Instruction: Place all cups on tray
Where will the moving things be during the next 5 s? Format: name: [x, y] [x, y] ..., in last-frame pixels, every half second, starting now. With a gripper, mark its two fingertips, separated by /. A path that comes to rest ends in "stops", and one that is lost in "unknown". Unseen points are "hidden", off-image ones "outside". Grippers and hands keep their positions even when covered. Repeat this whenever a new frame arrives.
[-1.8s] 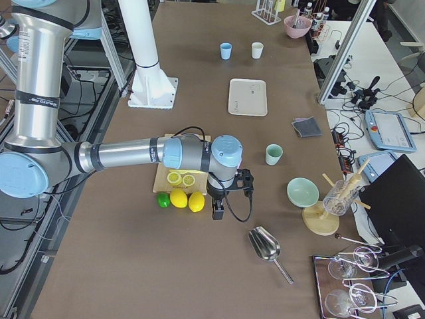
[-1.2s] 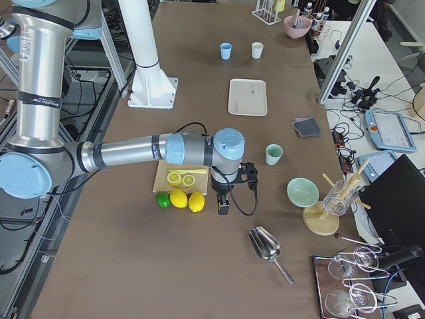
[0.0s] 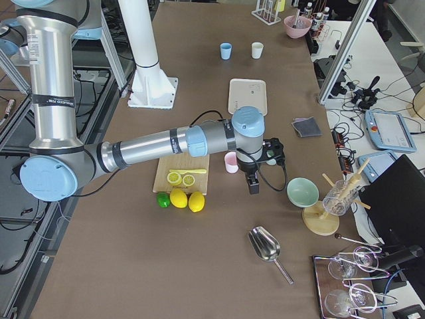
white cup: [257, 50] [257, 50] [257, 50] [257, 50] [257, 53] [259, 65] [259, 71] [259, 76] [259, 80] stops
robot's left gripper: outside [265, 21]/[262, 26] [264, 35]/[261, 40] [260, 44]/[258, 48] [259, 47]/[259, 47] [260, 58]/[260, 58] [258, 75]/[258, 75] [259, 76]/[259, 78] [263, 59]/[262, 65] [269, 31]/[265, 38] [270, 26]/[264, 33]
robot's right gripper: [248, 168]/[253, 189] [255, 148]/[258, 167] [254, 142]/[257, 159] [254, 142]/[257, 159] [254, 142]/[256, 160] [254, 143]/[256, 160] [253, 143]/[255, 160] [252, 143]/[254, 160] [249, 147]/[251, 165] [239, 156]/[240, 173] [236, 159]/[236, 175]

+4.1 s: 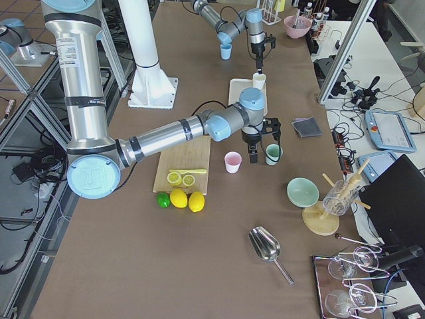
pink cup: [232, 162] [232, 162] [232, 162] [237, 151] [242, 137] [244, 120] [240, 98] [239, 99] [239, 100] [238, 101] hidden
robot's left gripper: [264, 54]/[263, 61] [270, 29]/[265, 36] [270, 26]/[265, 33] [270, 26]/[265, 33] [270, 26]/[265, 33] [269, 26]/[265, 33] [269, 26]/[265, 33] [269, 26]/[265, 33] [269, 26]/[264, 33] [255, 28]/[252, 34] [234, 34]/[230, 39]
robot's right gripper: [247, 149]/[249, 166] [238, 156]/[238, 173] [236, 160]/[236, 175] [234, 165]/[234, 171] [238, 156]/[238, 157] [244, 121]/[244, 121] [238, 101]/[238, 101] [238, 102]/[238, 103] [245, 95]/[242, 105] [264, 97]/[262, 110] [276, 116]/[278, 131]

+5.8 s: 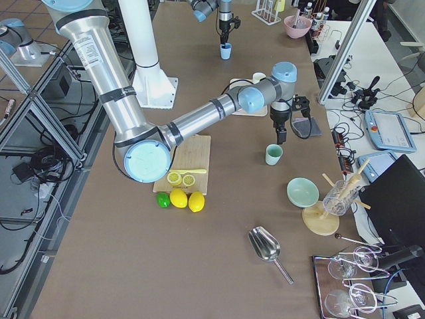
blue cup: [226, 51] [230, 57] [234, 62] [236, 73] [237, 77] stops
green cup: [274, 154] [274, 154] [274, 154] [274, 154] [274, 154] [274, 154] [274, 154] [274, 154] [273, 153] [274, 138] [271, 119]
robot's left gripper: [225, 44]/[223, 47] [228, 50]/[228, 50] [235, 59]/[235, 59] [238, 71]/[238, 71] [237, 74]/[237, 75] [247, 59]/[245, 64] [258, 38]/[254, 44] [259, 36]/[255, 41] [259, 36]/[255, 41] [261, 31]/[258, 37] [268, 15]/[263, 21]
robot's right gripper: [276, 128]/[280, 143] [275, 130]/[279, 146] [274, 138]/[277, 154] [278, 147]/[282, 163] [279, 146]/[283, 162] [277, 145]/[281, 161] [273, 145]/[276, 161] [272, 153]/[275, 168] [272, 157]/[273, 162] [276, 141]/[276, 142] [271, 116]/[271, 117]

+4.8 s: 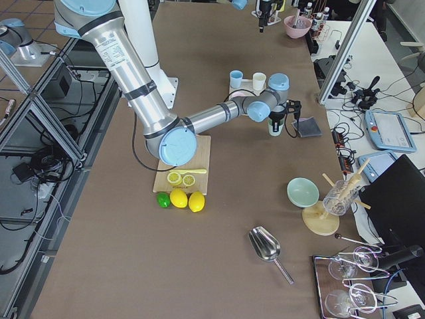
green cup: [276, 126] [265, 111] [259, 102] hidden hidden hidden hidden [259, 102] stops
robot's left gripper: [265, 23]/[261, 29] [269, 11]/[264, 18] [269, 11]/[264, 17] [268, 5]/[264, 11] outside outside outside stops
robot's right gripper: [275, 130]/[275, 130] [264, 106]/[264, 107] [259, 99]/[257, 104] [270, 94]/[268, 106] [279, 113]/[280, 128] [266, 161]/[270, 181] [238, 193]/[238, 215] [233, 192]/[232, 214] [229, 197]/[229, 219] [225, 201]/[226, 223] [226, 200]/[227, 222]

